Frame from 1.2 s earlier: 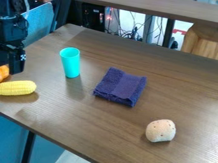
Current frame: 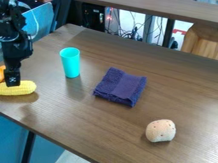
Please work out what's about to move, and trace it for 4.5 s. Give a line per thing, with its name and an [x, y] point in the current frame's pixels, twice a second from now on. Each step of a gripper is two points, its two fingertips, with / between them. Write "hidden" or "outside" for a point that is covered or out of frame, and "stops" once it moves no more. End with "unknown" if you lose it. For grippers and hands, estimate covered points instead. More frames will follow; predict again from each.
yellow corn cob: [16, 88] [16, 88] [15, 87] [13, 83] [14, 58] [24, 61] [32, 59] [36, 59] [37, 64] [38, 67]
black robot gripper: [13, 86]/[10, 74] [12, 93]/[11, 80] [17, 95]/[15, 84] [20, 89]/[16, 80] [23, 62]/[16, 55] [33, 63]/[24, 57] [42, 60]/[30, 56] [46, 60]/[32, 58] [48, 66]/[32, 63] [50, 71]/[32, 67]

